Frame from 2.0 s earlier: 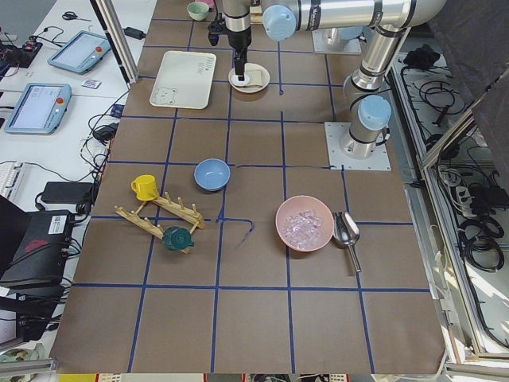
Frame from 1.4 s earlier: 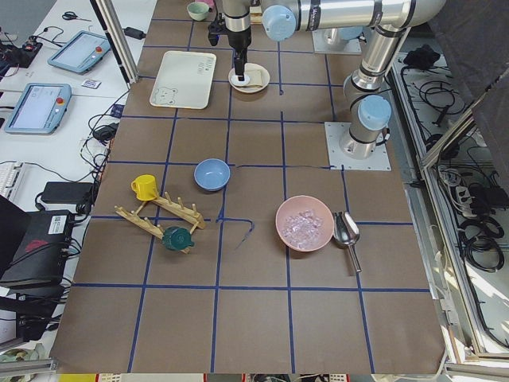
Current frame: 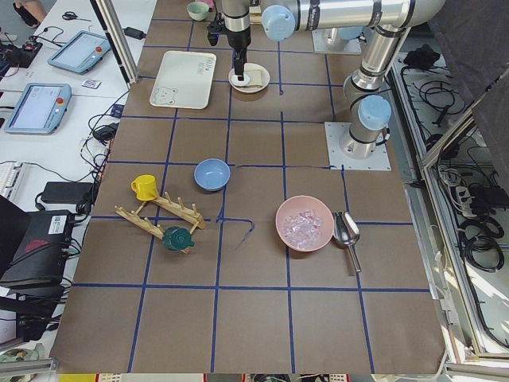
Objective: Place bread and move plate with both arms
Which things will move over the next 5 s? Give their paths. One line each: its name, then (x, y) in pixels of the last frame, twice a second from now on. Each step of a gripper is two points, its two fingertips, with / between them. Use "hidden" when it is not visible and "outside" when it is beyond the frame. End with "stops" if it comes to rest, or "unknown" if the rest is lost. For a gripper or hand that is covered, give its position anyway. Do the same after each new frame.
robot's right gripper: outside outside outside (247, 0)/outside (252, 10)/outside (254, 14)/(254, 2) (254, 14)/(253, 3) (255, 12)/(255, 8) (256, 8)/(256, 7) (255, 6)/(255, 5) (252, 3)/(252, 2)

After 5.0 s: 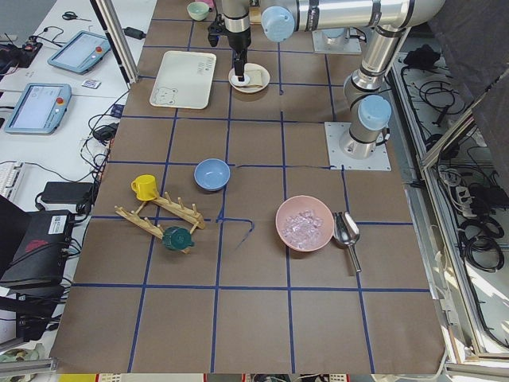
bread slice: (253, 13) (252, 13) (252, 20) (251, 40) (249, 54) (247, 68) (247, 72) stops
robot's left gripper: (242, 82)/(244, 65) (242, 82)/(245, 65) (242, 82)/(245, 65) (243, 82)/(245, 65) (244, 83)/(246, 66) (244, 82)/(246, 65) (244, 83)/(246, 66) (244, 83)/(246, 66) (243, 85)/(246, 68) (243, 88)/(245, 71) (239, 97)/(242, 80)
robot's right gripper: (252, 3)/(252, 2) (249, 1)/(249, 1) (243, 16)/(243, 15) (252, 46)/(252, 45) (250, 64)/(250, 63) (248, 69)/(248, 68) (248, 72)/(248, 71) (245, 69)/(245, 61) (234, 38)/(234, 25) (240, 0)/outside outside

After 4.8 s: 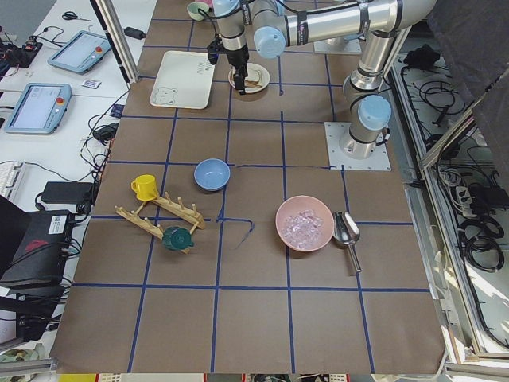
bread slice: (247, 76) (247, 76) (247, 76) (247, 76) (247, 76) (247, 76) (244, 74) (234, 69) (224, 65) (203, 65) (183, 66)
round cream plate: (249, 78) (249, 78) (249, 78) (249, 78) (249, 78) (249, 78) (246, 77) (238, 72) (229, 68) (209, 69) (188, 71)
robot's left gripper: (243, 95)/(246, 78) (235, 99)/(237, 82) (241, 103)/(242, 88) (244, 100)/(244, 88) (246, 100)/(246, 88) (248, 99)/(248, 89) (248, 94)/(248, 93) (241, 88)/(241, 88) (233, 83)/(233, 82) (213, 83)/(213, 82) (186, 85)/(186, 84)

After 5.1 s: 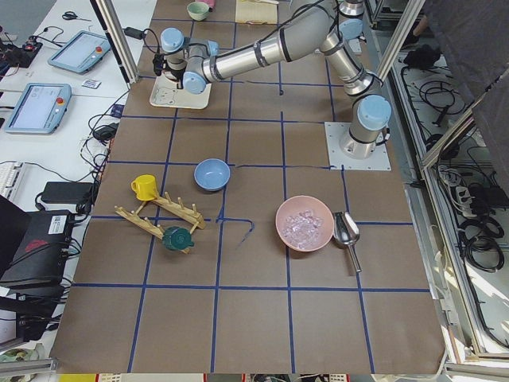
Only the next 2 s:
robot's left gripper: (184, 86)/(184, 86) (184, 92)/(184, 91) (184, 93)/(184, 82) (185, 94)/(185, 76) (205, 81)/(204, 64)

